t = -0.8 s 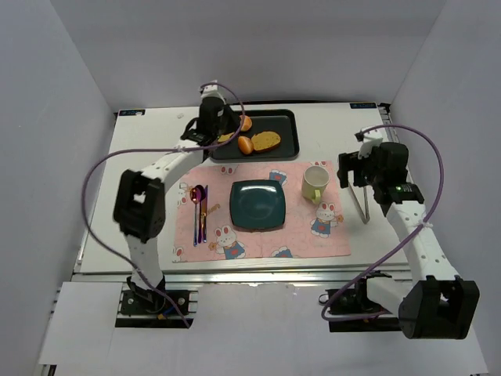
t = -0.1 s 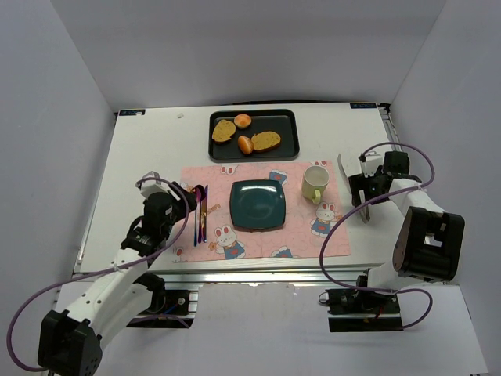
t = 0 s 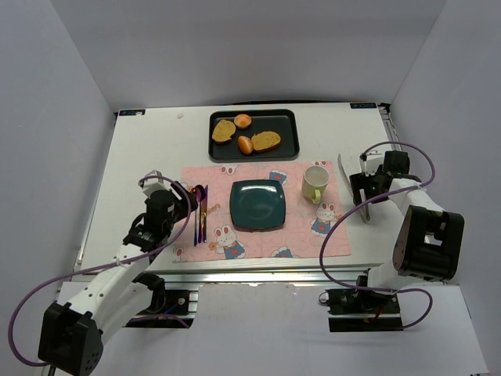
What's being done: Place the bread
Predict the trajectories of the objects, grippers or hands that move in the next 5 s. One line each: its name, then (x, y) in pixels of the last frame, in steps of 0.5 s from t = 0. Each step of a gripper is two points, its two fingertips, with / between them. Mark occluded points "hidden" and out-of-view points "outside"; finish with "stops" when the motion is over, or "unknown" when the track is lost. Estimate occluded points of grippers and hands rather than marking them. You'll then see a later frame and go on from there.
bread slice: (224, 131) (224, 131) (224, 131) (224, 131) (224, 131) (224, 131) (224, 131) (224, 131) (224, 130) (221, 131) (240, 177)
metal tongs: (355, 190) (353, 184) (352, 178) (307, 133) (269, 134) hidden hidden hidden hidden (243, 146) (266, 191)
robot's right gripper: (355, 201)/(377, 196) (354, 199)/(365, 197) (356, 193)/(356, 193) (321, 134)/(326, 130) (279, 144)/(283, 138) (260, 155)/(262, 149) (259, 150)/(260, 142) (254, 149)/(255, 141) (254, 150)/(254, 144) (254, 150)/(255, 147) (289, 204)/(290, 200)

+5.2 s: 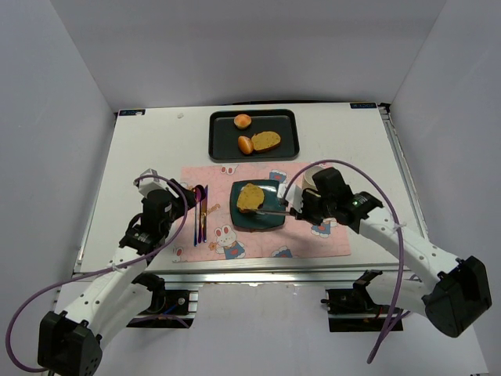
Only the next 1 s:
metal tongs: (277, 212) (282, 217) (330, 170)
robot's left gripper: (176, 201)/(191, 192) (177, 201)/(193, 191) (193, 194)/(193, 194)
robot's right gripper: (296, 216)/(297, 213) (300, 224)/(301, 216) (323, 175)/(326, 173)

